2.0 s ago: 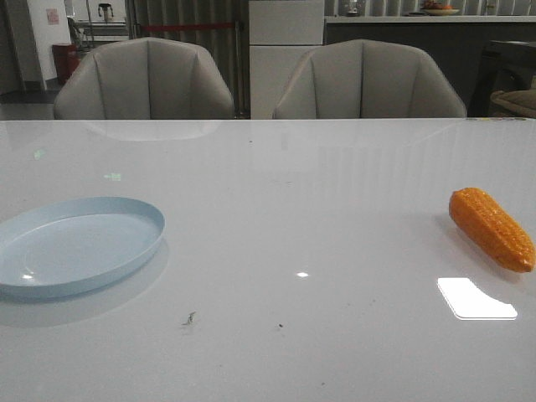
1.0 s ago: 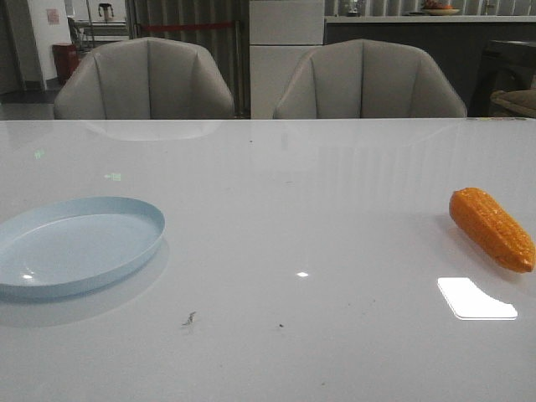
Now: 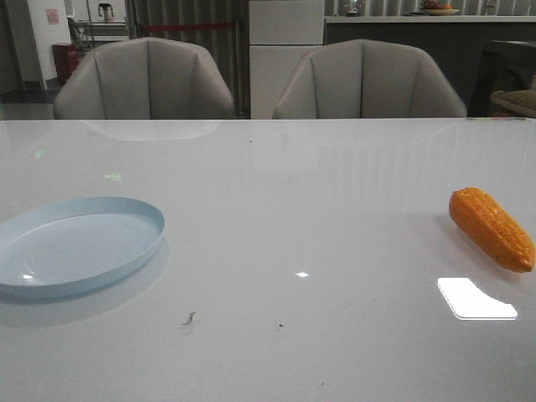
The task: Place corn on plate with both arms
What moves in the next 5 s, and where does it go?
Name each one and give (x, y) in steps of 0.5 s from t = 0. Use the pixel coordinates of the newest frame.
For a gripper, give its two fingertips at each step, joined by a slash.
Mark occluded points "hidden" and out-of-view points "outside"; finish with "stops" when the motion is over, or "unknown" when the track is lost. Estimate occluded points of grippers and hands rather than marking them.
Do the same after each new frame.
light blue plate: (74, 246) (74, 246) (74, 246) (74, 246) (74, 246) (74, 246) (74, 246) (71, 247) (77, 246) (112, 217) (196, 146)
robot's left gripper: outside outside outside outside outside outside outside/(4, 247) outside outside/(2, 245) (17, 200)/(27, 198) (118, 115)/(127, 112)

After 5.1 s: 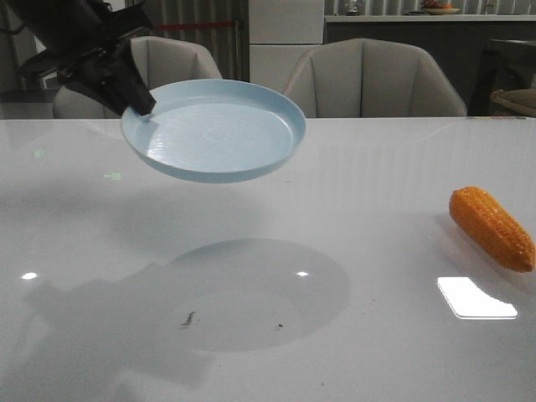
light blue plate: (214, 131) (239, 182) (265, 234) (271, 247) stops
robot's left gripper: (137, 116)/(146, 113) (181, 193)/(189, 190) (189, 237)/(198, 234) (186, 225)/(217, 212) (190, 147)/(216, 135) outside outside outside outside outside outside
robot's right gripper: outside outside outside outside outside outside outside outside outside (517, 120)/outside (470, 176)/(520, 175)

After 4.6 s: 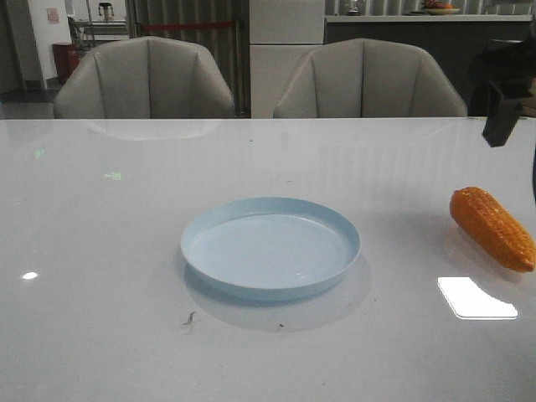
orange corn cob: (492, 229) (492, 229) (492, 229) (491, 225) (457, 185) (389, 157) (334, 200) (280, 243) stops
robot's right gripper: (500, 140)/outside (464, 190)/(514, 189) (454, 209)/(502, 209) (458, 208)/(496, 208) (442, 166)/(478, 164) (313, 114)/(347, 115) (234, 168)/(269, 164) (239, 226)/(272, 219) (229, 213)/(273, 205) (245, 51)/(289, 52) outside

